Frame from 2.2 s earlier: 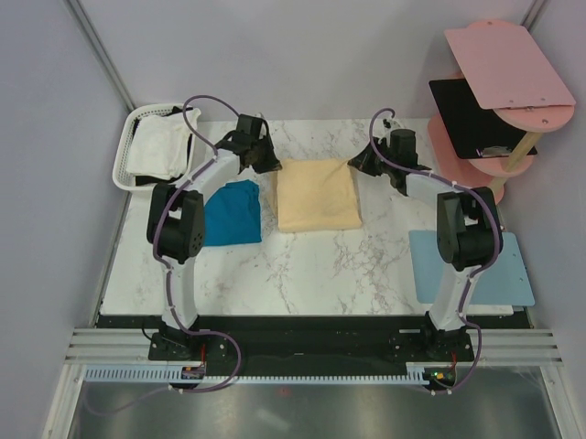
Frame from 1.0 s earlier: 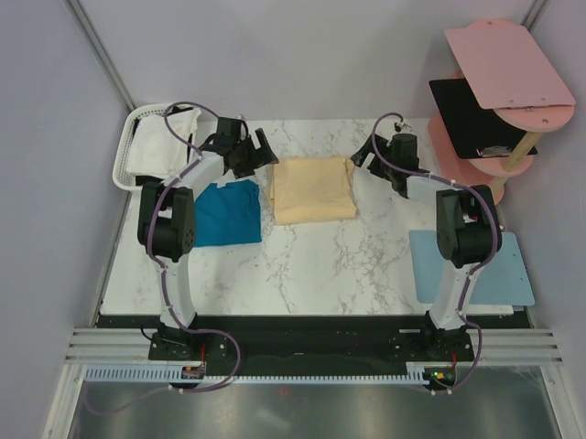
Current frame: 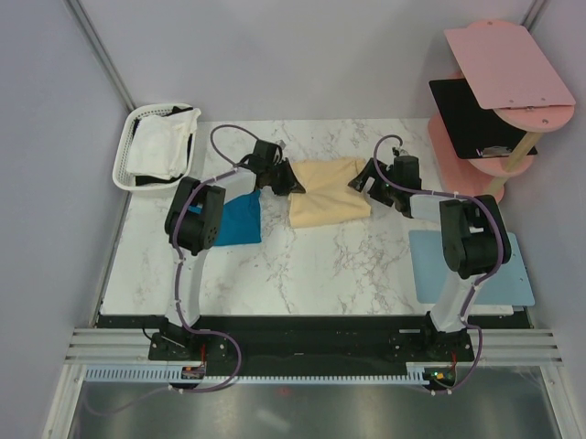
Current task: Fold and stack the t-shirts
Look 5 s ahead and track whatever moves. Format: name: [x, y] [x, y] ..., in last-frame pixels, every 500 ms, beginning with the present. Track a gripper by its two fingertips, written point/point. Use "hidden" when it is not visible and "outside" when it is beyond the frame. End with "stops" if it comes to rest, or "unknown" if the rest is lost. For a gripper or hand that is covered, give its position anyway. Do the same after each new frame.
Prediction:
cream folded t-shirt: [328, 192] [313, 202] [273, 205] [247, 208] [232, 207] [228, 205] [216, 202] [213, 211] [211, 213] [212, 213] [214, 218]
blue folded t-shirt: [228, 213] [228, 213] [223, 214] [220, 214] [212, 216] [209, 217] [209, 217] [211, 216] [211, 216] [211, 216] [213, 220]
robot's left gripper: [303, 192]/[304, 191] [287, 193]/[287, 193] [250, 188]/[250, 188] [223, 196]/[223, 196] [199, 198]/[199, 198] [209, 187]/[209, 187] [195, 187]/[195, 187] [170, 207]/[193, 189] [210, 174]/[210, 174] [223, 204]/[223, 204] [227, 209]/[227, 209]
robot's right gripper: [351, 184]/[371, 194] [352, 183]/[371, 192] [351, 199]/[371, 208] [351, 201]/[370, 210] [350, 202]/[368, 211] [347, 202]/[365, 211] [343, 203]/[361, 211] [341, 204]/[359, 212] stops

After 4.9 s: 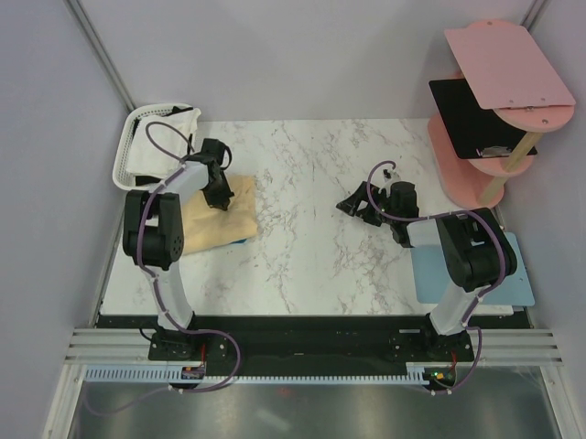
cream folded t-shirt: [213, 214] [220, 237] [222, 244] [223, 251] [223, 249] [222, 248] [222, 248] [222, 248] [222, 249] stops
blue folded t-shirt: [212, 216] [218, 240] hidden hidden hidden hidden hidden hidden hidden hidden hidden
robot's left gripper: [227, 209]/[227, 209] [232, 235]/[232, 235] [233, 235]/[233, 235] [230, 233]/[230, 233] [227, 219]/[227, 219] [230, 219]/[230, 219] [230, 220]/[230, 220] [230, 219]/[230, 219] [228, 197]/[228, 197] [248, 210]/[266, 206] [279, 229]/[303, 232]
robot's right gripper: [338, 207]/[356, 213] [338, 207]/[355, 213] [330, 213]/[349, 218] [276, 203]/[276, 203] [239, 271]/[239, 271] [225, 295]/[225, 295] [225, 318]/[225, 318] [226, 316]/[226, 316] [232, 271]/[232, 271] [316, 216]/[316, 216] [341, 201]/[364, 204]

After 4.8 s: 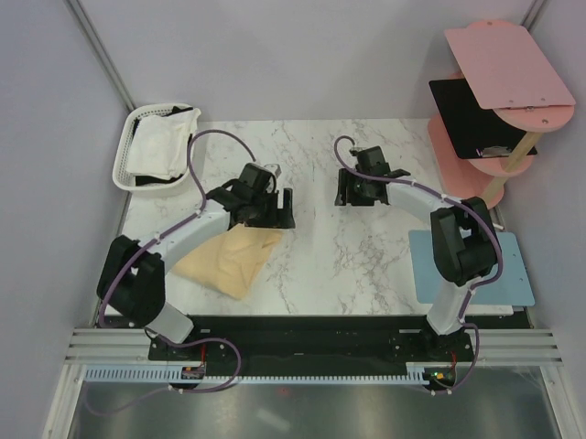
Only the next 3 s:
cream folded t-shirt: [226, 251] [226, 251] [222, 249] [207, 253] [181, 261] [169, 266] [163, 269]
robot's left gripper: [268, 224]/[294, 225] [291, 243]/[291, 243] [281, 244]/[281, 244] [251, 241]/[251, 241] [224, 243]/[224, 243] [205, 251]/[206, 250] [218, 213]/[249, 207]
robot's right gripper: [336, 203]/[352, 203] [342, 200]/[366, 204] [347, 199]/[371, 204] [345, 198]/[368, 204] [344, 198]/[367, 204] [345, 202]/[368, 208] [349, 200]/[373, 205]

